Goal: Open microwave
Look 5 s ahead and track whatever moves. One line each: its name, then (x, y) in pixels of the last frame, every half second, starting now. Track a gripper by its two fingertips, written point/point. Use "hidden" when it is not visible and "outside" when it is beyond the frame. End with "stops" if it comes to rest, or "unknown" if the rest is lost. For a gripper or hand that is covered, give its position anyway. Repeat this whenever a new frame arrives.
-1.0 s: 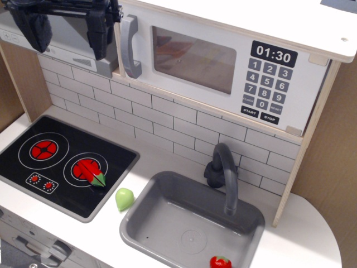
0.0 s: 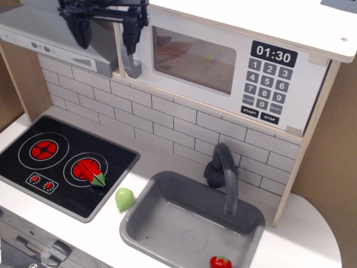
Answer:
white microwave door: (218, 67) (218, 67) (218, 67) (217, 67) (217, 68) (210, 75) (209, 77) (209, 77) (209, 77) (207, 81) (197, 100)
black robot gripper: (84, 48)/(131, 54) (83, 47)/(125, 51) (99, 45)/(138, 49) (111, 45)/(140, 48) (117, 50)/(132, 52) (95, 68)/(115, 71) (44, 80)/(85, 88) (12, 43)/(58, 44) (25, 32)/(70, 30) (64, 61)/(108, 64) (100, 91)/(145, 101)

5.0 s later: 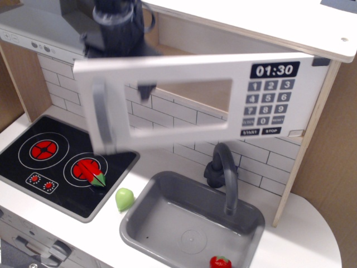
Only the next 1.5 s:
white microwave door: (197, 100) (202, 136) (206, 143) (206, 143)
black robot gripper: (100, 91)/(145, 101) (96, 123)/(142, 143) (102, 124)/(152, 140) (96, 68)/(143, 77)

